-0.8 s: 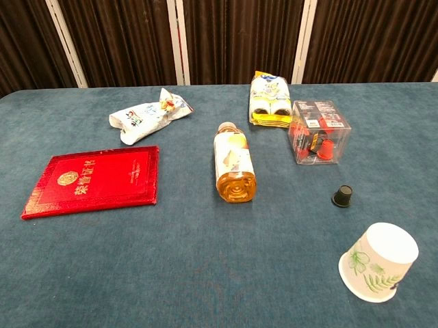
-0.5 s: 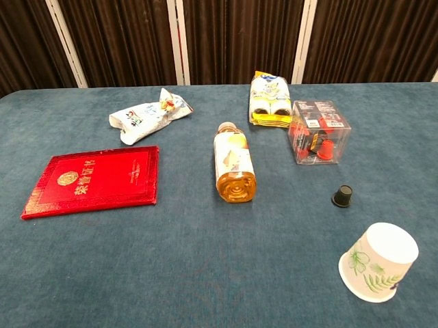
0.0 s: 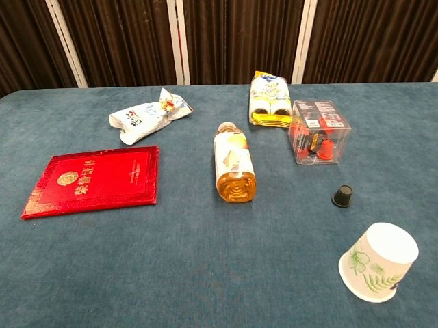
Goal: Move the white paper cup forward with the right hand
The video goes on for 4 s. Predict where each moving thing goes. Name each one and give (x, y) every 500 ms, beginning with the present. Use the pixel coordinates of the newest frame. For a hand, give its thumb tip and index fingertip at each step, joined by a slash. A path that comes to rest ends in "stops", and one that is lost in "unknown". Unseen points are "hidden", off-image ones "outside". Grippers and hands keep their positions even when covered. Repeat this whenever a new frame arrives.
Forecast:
white paper cup with leaf print: (378, 262) (378, 262) (378, 262) (378, 264) (378, 251) (370, 212) (363, 184) (357, 185) (358, 187)
right robot hand: outside (437, 229)/(423, 150) (437, 270)/(373, 191) (429, 285)/(366, 208) (413, 267)/(366, 213) (394, 221)/(363, 183) (382, 190)/(359, 156) (388, 197)/(356, 137) outside

